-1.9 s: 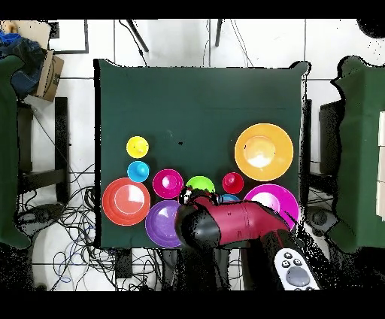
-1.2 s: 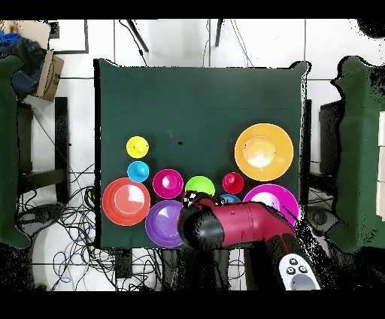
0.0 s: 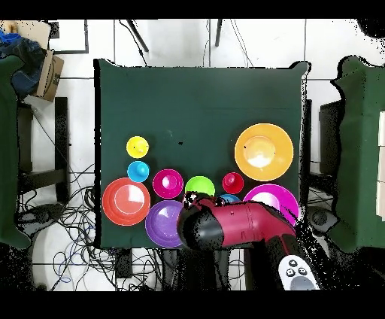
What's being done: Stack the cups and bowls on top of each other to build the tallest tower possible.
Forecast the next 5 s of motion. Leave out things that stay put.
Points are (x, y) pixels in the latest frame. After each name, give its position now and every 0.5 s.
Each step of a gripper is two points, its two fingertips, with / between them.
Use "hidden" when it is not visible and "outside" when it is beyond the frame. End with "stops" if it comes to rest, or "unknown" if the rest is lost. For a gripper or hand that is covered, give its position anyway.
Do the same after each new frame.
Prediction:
gripper: (199, 192)/(211, 195) (199, 196)/(211, 198) (197, 200)/(209, 202) (196, 203)/(208, 204) (199, 199)/(211, 202) (199, 197)/(211, 199) (199, 194)/(211, 196) (195, 189)/(207, 190) (186, 188)/(198, 190) (184, 194)/(196, 196) (185, 196)/(196, 199)

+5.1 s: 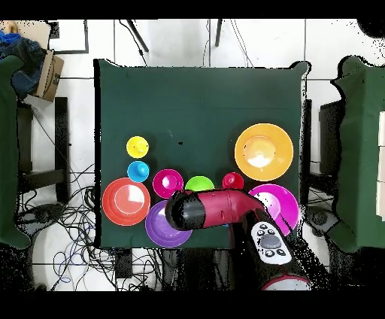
gripper: (185, 195)/(197, 199) (187, 195)/(198, 199) (189, 197)/(199, 202) (190, 201)/(200, 205) (192, 203)/(202, 208) (192, 203)/(202, 208) (193, 200)/(203, 205) (195, 198)/(205, 203) (195, 199)/(205, 204) (194, 200)/(204, 205) (193, 202)/(203, 207)

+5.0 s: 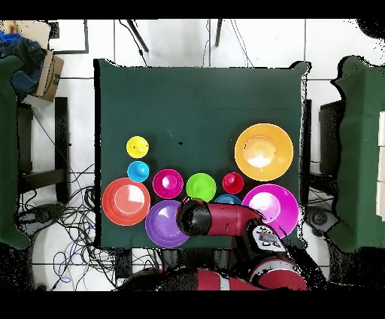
gripper: (193, 202)/(203, 207) (193, 202)/(203, 207) (193, 202)/(203, 207) (193, 202)/(203, 207) (193, 202)/(203, 207) (193, 202)/(203, 207) (194, 205)/(204, 210) (197, 211)/(207, 216) (199, 212)/(208, 218) (200, 209)/(209, 215) (201, 197)/(211, 203)

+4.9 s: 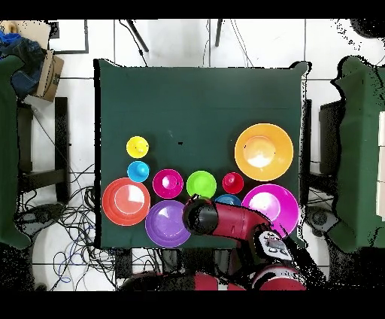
gripper: (201, 200)/(210, 206) (202, 192)/(212, 199) (202, 191)/(212, 197) (197, 191)/(206, 197) (195, 191)/(204, 198) (193, 195)/(201, 203) (193, 199)/(201, 207) (191, 204)/(199, 212) (191, 205)/(198, 214) (191, 205)/(198, 214) (193, 199)/(200, 208)

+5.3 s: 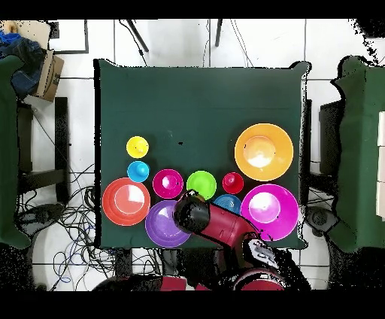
green cup: (202, 185) (199, 190) (198, 193) (197, 194) (198, 194) (199, 194) (194, 196) (192, 197) (192, 196) (194, 190) (194, 186)
gripper: (195, 196)/(202, 205) (199, 199)/(205, 208) (198, 202)/(204, 210) (198, 202)/(204, 210) (198, 201)/(204, 210) (198, 202)/(204, 209) (201, 205)/(201, 205) (201, 205)/(201, 205) (201, 205)/(201, 205) (202, 201)/(202, 201) (203, 197)/(203, 197)

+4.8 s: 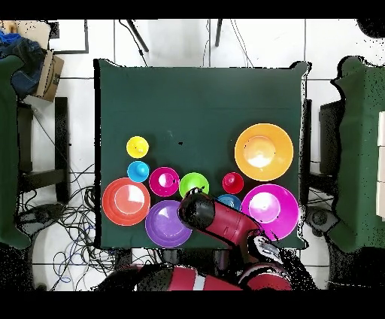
green cup: (194, 187) (194, 185) (194, 185) (198, 191) (202, 194) (201, 194) hidden hidden hidden hidden hidden
gripper: (202, 199)/(202, 199) (203, 197)/(203, 197) (204, 196)/(204, 196) (205, 199)/(205, 199) (206, 200)/(206, 200) (207, 200)/(207, 200) (208, 199)/(208, 199) (209, 197)/(209, 197) (210, 196)/(210, 196) (209, 195)/(209, 195) (206, 196)/(206, 196)

